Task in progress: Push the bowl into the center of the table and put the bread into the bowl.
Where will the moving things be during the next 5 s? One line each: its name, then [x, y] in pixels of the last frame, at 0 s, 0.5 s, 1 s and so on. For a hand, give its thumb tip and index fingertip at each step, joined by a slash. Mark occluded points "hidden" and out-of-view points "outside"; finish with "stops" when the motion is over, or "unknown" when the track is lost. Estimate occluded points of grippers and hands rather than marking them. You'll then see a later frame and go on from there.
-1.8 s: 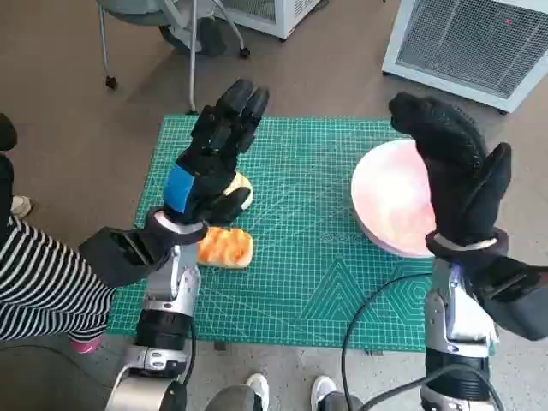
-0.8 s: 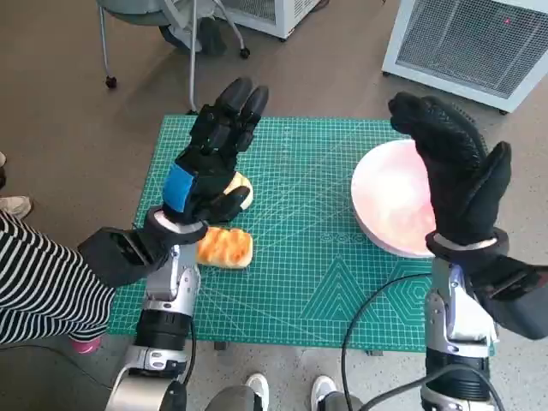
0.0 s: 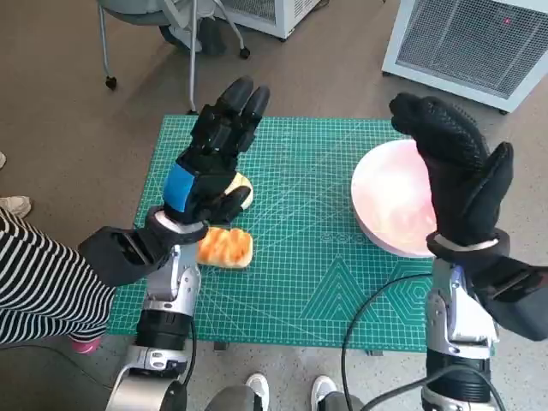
pink bowl: [417, 199] [417, 199] [417, 199] [417, 199] [417, 199] [417, 199] [417, 199] [417, 199] [406, 197] [383, 195] [370, 193]
left robot hand: [246, 190]/[265, 89] [247, 189]/[265, 90] [245, 189]/[264, 88] [241, 187]/[260, 86] [231, 184]/[248, 84] [235, 187]/[252, 89] [231, 187]/[246, 87] [226, 186]/[239, 86] [222, 187]/[234, 85] [220, 188]/[232, 85] [218, 186]/[229, 86]
right robot hand: [507, 146]/[400, 100] [507, 146]/[400, 100] [507, 146]/[400, 100] [516, 144]/[424, 97] [546, 137]/[517, 89] outside outside outside [543, 154]/[522, 140] [528, 142]/[480, 130] [502, 136]/[456, 125]

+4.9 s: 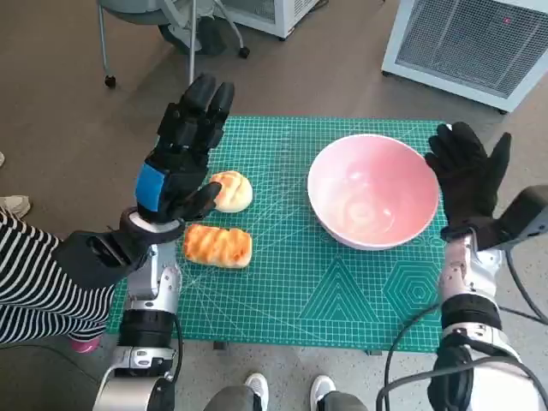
pink bowl: [373, 192] [357, 195] [341, 199] [328, 201] stops
left robot hand: [218, 186]/[229, 86] [218, 186]/[228, 86] [218, 187]/[228, 87] [218, 187]/[227, 87] [218, 187]/[227, 88] [223, 188]/[234, 89] [230, 190]/[245, 91] [215, 217]/[248, 116] [195, 241]/[240, 152] [178, 260]/[230, 189] [187, 269]/[238, 205]
right robot hand: [507, 136]/[460, 125] [485, 134]/[439, 124] [463, 131]/[418, 122] [446, 129]/[402, 121] [455, 120]/[409, 110] [473, 124]/[411, 103] [490, 140]/[405, 105] [494, 145]/[401, 106] [494, 149]/[398, 108] [493, 152]/[396, 111] [498, 152]/[398, 110]

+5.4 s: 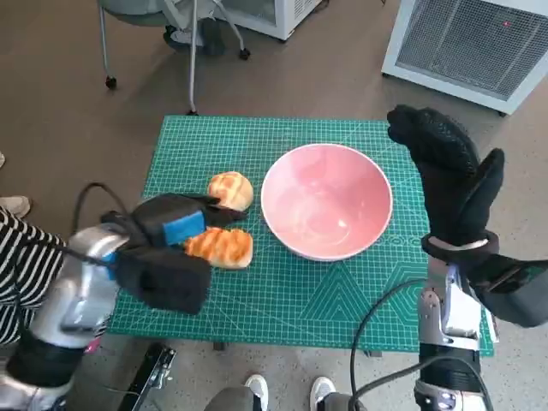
long ridged bread: [218, 246] [218, 246] [218, 249] [218, 251] [220, 252] [237, 225] [270, 188] [315, 186] [330, 204] [325, 217] [321, 219]
left robot hand: [193, 274]/[244, 215] [200, 272]/[246, 221] [204, 273]/[245, 227] [207, 273]/[244, 234] [208, 272]/[246, 236] [219, 244]/[261, 204] [252, 209]/[298, 167] [295, 206]/[343, 166] [312, 221]/[360, 186] [297, 224]/[348, 184] [264, 210]/[316, 158]
right robot hand: [498, 152]/[398, 111] [500, 156]/[401, 115] [501, 156]/[401, 115] [501, 157]/[402, 115] [502, 157]/[403, 116] [502, 158]/[403, 116] [503, 160]/[405, 118] [509, 165]/[412, 122] [518, 171]/[420, 124] [522, 173]/[425, 124] [522, 175]/[425, 125]

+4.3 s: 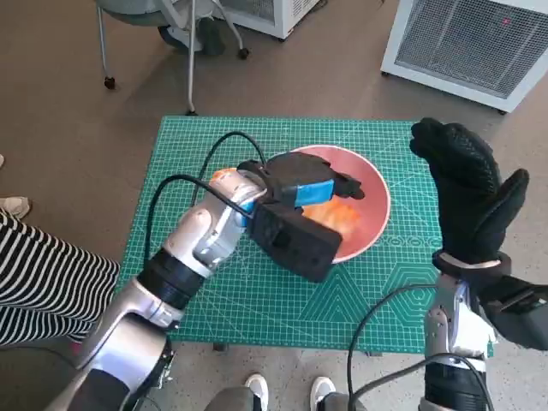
long ridged bread: [326, 216] [323, 218] [319, 221] [315, 223] stops
left robot hand: [311, 229]/[360, 194] [277, 215]/[329, 168] [244, 201]/[297, 142] [211, 187]/[265, 116] [208, 188]/[257, 118] [214, 195]/[255, 127] [219, 204]/[259, 144] [220, 206]/[257, 152] [220, 207]/[253, 157] [221, 208]/[250, 162] [222, 208]/[247, 164]
right robot hand: [522, 173]/[425, 123] [522, 174]/[425, 124] [522, 175]/[425, 125] [522, 176]/[426, 126] [523, 174]/[426, 124] [527, 172]/[428, 123] [531, 171]/[431, 122] [535, 173]/[434, 123] [539, 176]/[437, 125] [543, 179]/[439, 127] [546, 184]/[443, 131]

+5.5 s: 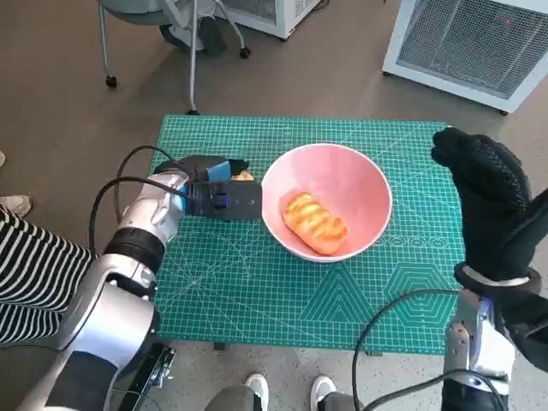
round bread bun: [233, 187] [230, 194] [227, 196] [223, 188] [242, 156] [277, 111] [307, 127] [328, 168] [329, 190] [332, 193] [334, 196]
left robot hand: [223, 210]/[247, 166] [224, 213]/[247, 177] [224, 213]/[244, 183] [219, 205]/[240, 174] [236, 175]/[261, 140] [267, 131]/[300, 91] [291, 146]/[333, 108] [311, 182]/[354, 154] [300, 193]/[348, 155] [290, 182]/[328, 116] [280, 171]/[307, 77]
right robot hand: [546, 187]/[446, 133] [546, 189]/[447, 134] [546, 189]/[447, 134] [546, 188]/[446, 134] [546, 187]/[444, 133] [546, 185]/[442, 133] [546, 185]/[442, 134] [546, 185]/[443, 134] [546, 182]/[443, 132] [546, 167]/[443, 111] [546, 152]/[443, 90]

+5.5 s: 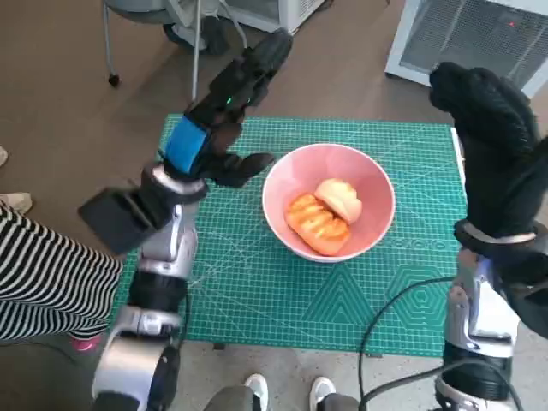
left robot hand: [270, 159]/[286, 38] [257, 167]/[289, 52] [254, 175]/[291, 64] [255, 178]/[294, 69] [253, 174]/[290, 66] [251, 171]/[286, 63] [250, 170]/[286, 62] [249, 170]/[285, 62] [247, 170]/[283, 63] [247, 172]/[280, 67] [246, 175]/[278, 70]
right robot hand: [546, 137]/[444, 69] [536, 116]/[426, 60] [532, 112]/[419, 59] [528, 118]/[416, 66] [527, 120]/[415, 69] [525, 121]/[413, 71] [522, 124]/[411, 76] [523, 126]/[413, 78] [527, 127]/[417, 78] [522, 125]/[413, 77] [517, 122]/[409, 77]

